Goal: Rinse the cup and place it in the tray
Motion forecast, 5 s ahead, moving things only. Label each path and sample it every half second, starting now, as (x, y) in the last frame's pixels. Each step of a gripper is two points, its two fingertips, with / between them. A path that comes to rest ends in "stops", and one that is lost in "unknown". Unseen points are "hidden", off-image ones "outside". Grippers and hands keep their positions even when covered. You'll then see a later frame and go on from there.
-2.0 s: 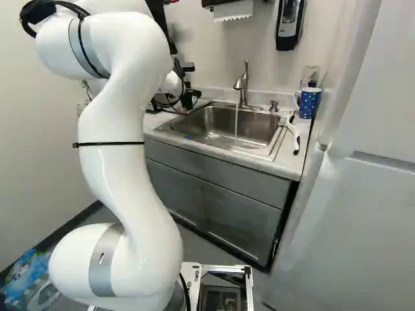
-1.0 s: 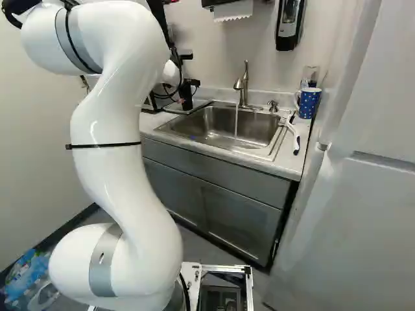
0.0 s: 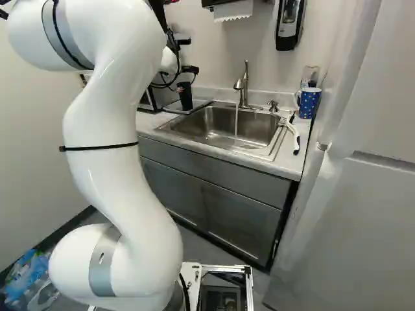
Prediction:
black robot gripper: (173, 67)/(197, 71) (177, 62)/(203, 66) (184, 56)/(211, 60) (194, 49)/(220, 53) (203, 44)/(230, 48) (212, 46)/(239, 50) (218, 49)/(245, 53) (221, 50)/(248, 54) stops

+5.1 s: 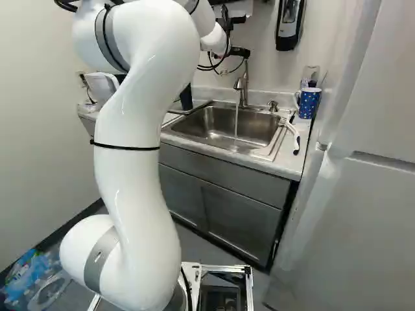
black robot gripper: (221, 52)/(248, 56) (221, 52)/(248, 56) (220, 58)/(247, 60) (219, 63)/(247, 64) (219, 66)/(246, 67) (218, 63)/(246, 65) (213, 59)/(242, 62) (205, 61)/(234, 63) (199, 67)/(229, 69) (196, 76)/(226, 78) (196, 84)/(226, 86)

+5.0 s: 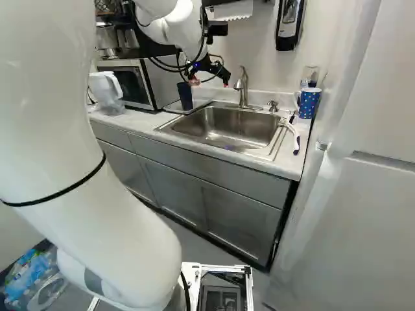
black robot gripper: (196, 84)/(226, 86) (199, 89)/(229, 92) (204, 89)/(234, 93) (204, 89)/(234, 93) (204, 82)/(235, 85) (205, 68)/(235, 72) (208, 55)/(238, 59) (215, 53)/(245, 57) (215, 56)/(245, 59) (215, 59)/(244, 61) (215, 61)/(244, 62)

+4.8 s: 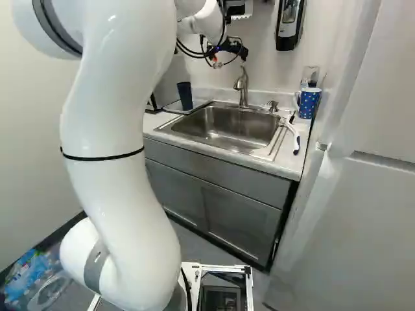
black robot gripper: (215, 61)/(244, 62) (216, 61)/(243, 61) (216, 62)/(243, 62) (217, 65)/(243, 65) (217, 66)/(243, 66) (216, 67)/(242, 67) (211, 66)/(238, 66) (207, 64)/(234, 65) (203, 67)/(231, 68) (200, 72)/(229, 75) (197, 79)/(228, 82)

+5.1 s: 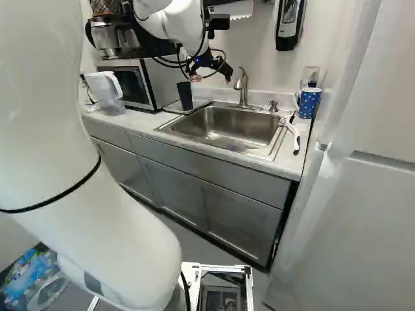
metal faucet handle: (244, 73) (244, 73) (244, 73) (244, 73) (244, 73) (245, 72) (247, 72) (249, 71) (250, 70) stops
black robot gripper: (197, 80)/(228, 84) (201, 88)/(231, 91) (207, 93)/(238, 97) stops

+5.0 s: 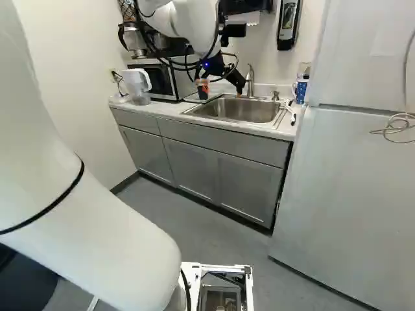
black robot gripper: (207, 93)/(238, 97) (207, 93)/(238, 97) (207, 93)/(238, 97) (206, 95)/(237, 99) (205, 99)/(236, 103) (201, 105)/(233, 109) (196, 114)/(227, 118) (192, 123)/(221, 128) (187, 132)/(215, 137) (184, 136)/(212, 141) (182, 140)/(209, 146)

